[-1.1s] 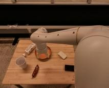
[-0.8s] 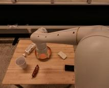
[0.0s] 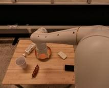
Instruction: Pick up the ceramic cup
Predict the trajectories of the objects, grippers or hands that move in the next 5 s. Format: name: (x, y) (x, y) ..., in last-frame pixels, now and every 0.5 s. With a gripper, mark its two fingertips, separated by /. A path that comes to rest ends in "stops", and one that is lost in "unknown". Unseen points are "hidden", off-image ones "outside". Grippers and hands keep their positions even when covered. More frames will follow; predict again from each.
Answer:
robot's right gripper: (38, 58)/(49, 57) (38, 58)/(49, 57) (38, 58)/(49, 57) (38, 58)/(49, 57) (38, 58)/(49, 57) (38, 58)/(49, 57) (34, 58)/(44, 56) (23, 59)/(35, 56) (19, 63)/(30, 59) (18, 64)/(29, 60) (19, 64)/(30, 60)

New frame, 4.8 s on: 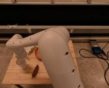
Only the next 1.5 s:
robot's right gripper: (19, 64)/(30, 60) (20, 64)/(30, 60) (22, 64)/(29, 62) (26, 62)/(27, 62)

